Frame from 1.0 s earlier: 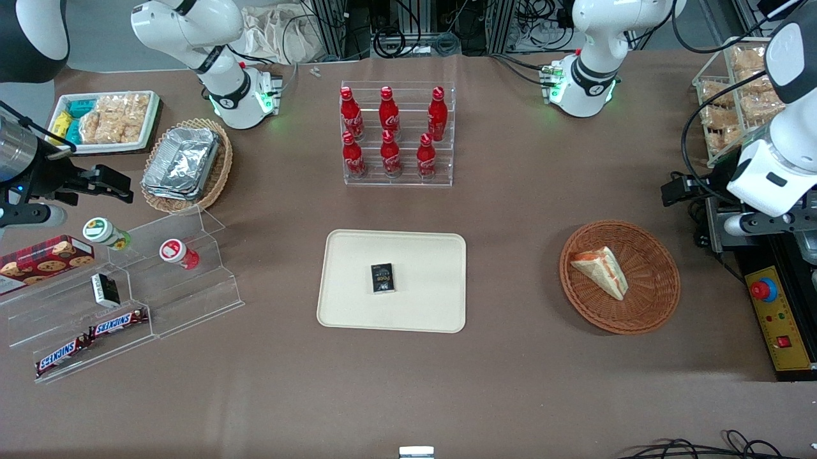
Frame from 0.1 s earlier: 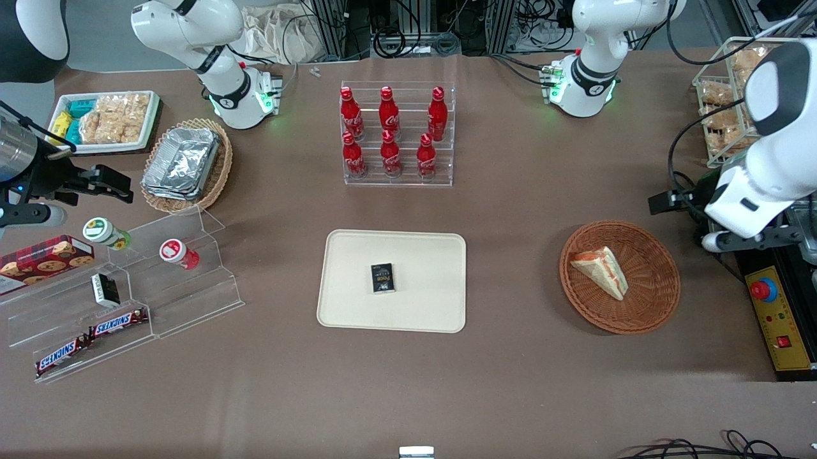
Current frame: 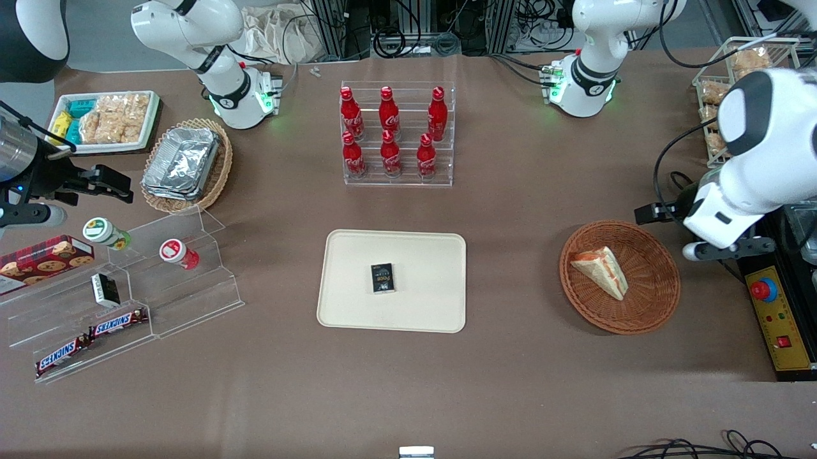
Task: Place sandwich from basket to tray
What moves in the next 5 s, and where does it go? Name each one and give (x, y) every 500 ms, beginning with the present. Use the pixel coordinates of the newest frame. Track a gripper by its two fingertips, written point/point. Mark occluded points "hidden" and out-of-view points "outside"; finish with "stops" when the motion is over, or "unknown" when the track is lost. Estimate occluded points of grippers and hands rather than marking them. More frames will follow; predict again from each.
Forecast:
wrapped triangular sandwich: (603, 272) (603, 272) (603, 272) (603, 272) (603, 272) (614, 249) (587, 246) (543, 254) (498, 261) (454, 268) (451, 270)
gripper: (640, 226)/(683, 221) (620, 247)/(654, 233) (609, 271)/(633, 249) (600, 274)/(622, 252) (596, 274)/(615, 255) (612, 249)/(621, 242) (626, 221)/(632, 217) (562, 228)/(569, 227) (479, 243)/(486, 243) (453, 253)/(459, 253) (444, 259)/(450, 260)

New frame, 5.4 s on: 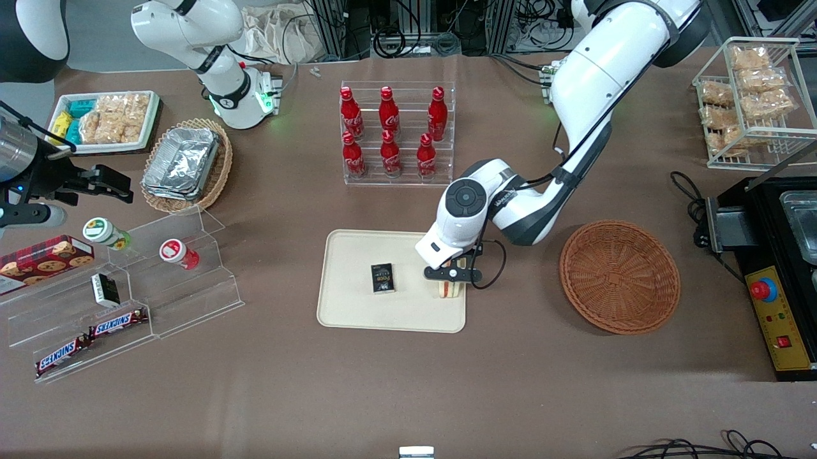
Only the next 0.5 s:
gripper: (442, 260)/(455, 261) (447, 253)/(484, 253)

